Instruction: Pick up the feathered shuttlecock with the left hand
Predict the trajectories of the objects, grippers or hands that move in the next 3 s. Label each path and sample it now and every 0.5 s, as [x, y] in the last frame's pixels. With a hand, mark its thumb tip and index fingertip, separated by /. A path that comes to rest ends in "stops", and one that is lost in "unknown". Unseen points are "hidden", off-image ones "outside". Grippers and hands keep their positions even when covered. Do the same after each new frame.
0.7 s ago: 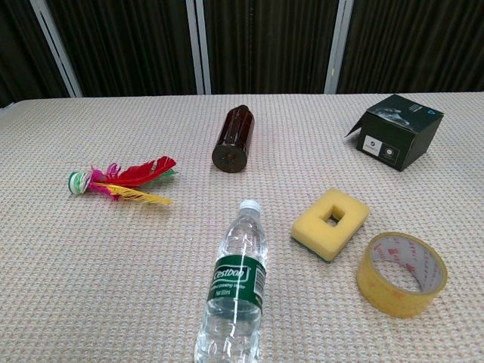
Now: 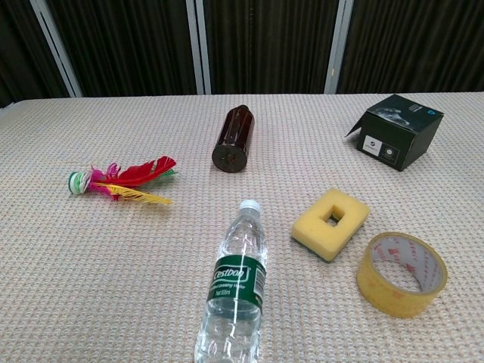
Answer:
feathered shuttlecock: [121, 181] [121, 181] [121, 181] [121, 184] [116, 183] [83, 171] [42, 156]
left robot hand: outside [42, 156]/[51, 132] [104, 178]/[113, 155] [137, 191]/[144, 166] [148, 183]/[147, 165] [86, 160]/[89, 144] [2, 142]/[9, 133]

